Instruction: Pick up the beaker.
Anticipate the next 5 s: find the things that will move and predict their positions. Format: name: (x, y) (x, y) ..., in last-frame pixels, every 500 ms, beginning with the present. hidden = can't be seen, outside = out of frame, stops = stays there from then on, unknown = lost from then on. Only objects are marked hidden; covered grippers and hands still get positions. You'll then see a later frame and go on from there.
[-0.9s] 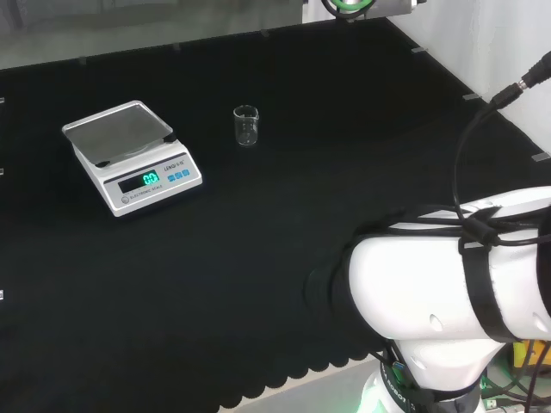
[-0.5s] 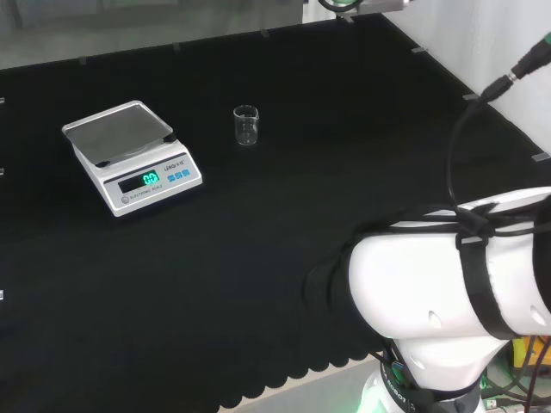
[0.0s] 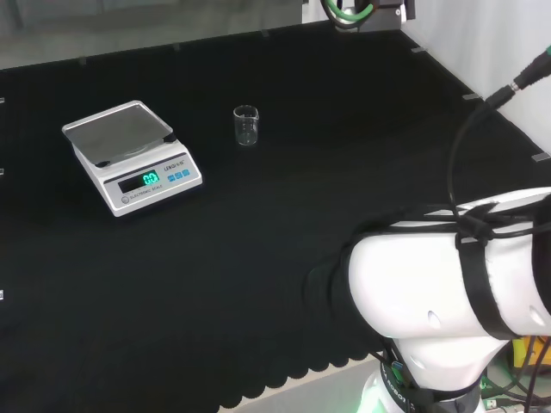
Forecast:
robot's hand: outside outside outside (307, 7) (285, 10) (270, 46) (255, 83) (238, 89) (229, 102) (225, 115) (228, 121)

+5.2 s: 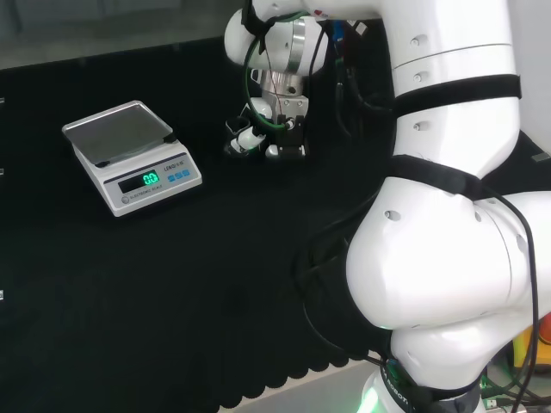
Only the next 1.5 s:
small clear glass beaker: (239, 136) (236, 134) (236, 90) (236, 46)
robot's hand: (241, 143) (232, 135) (246, 124) (245, 73)

